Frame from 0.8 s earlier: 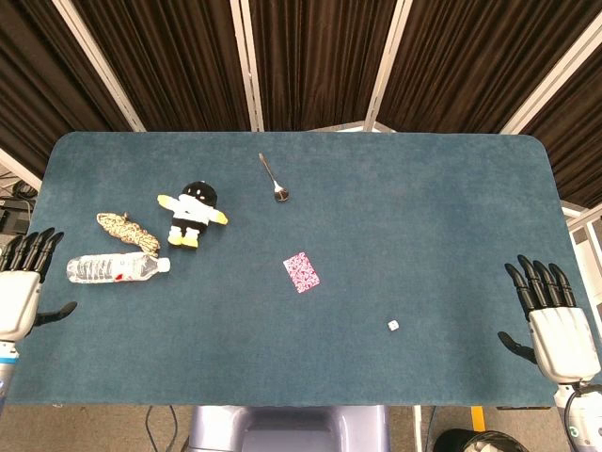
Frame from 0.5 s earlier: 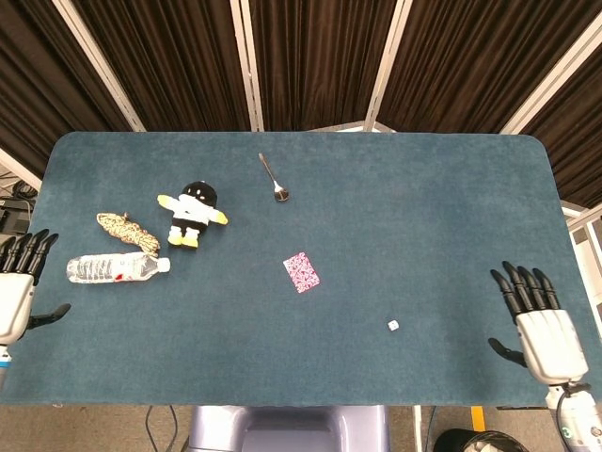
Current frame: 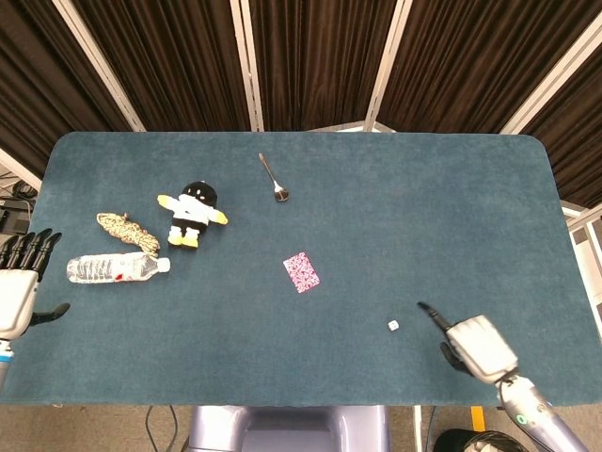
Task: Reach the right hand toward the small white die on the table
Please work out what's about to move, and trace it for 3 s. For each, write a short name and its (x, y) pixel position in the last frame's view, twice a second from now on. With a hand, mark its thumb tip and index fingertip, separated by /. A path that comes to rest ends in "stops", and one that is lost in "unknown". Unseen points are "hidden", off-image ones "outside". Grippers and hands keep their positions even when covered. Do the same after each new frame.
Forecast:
right robot hand: (442, 345)/(420, 303) (418, 358)/(389, 327) (411, 350)/(385, 321) (415, 352)/(388, 322) (422, 351)/(396, 320) (434, 348)/(408, 318) (436, 338)/(414, 299)

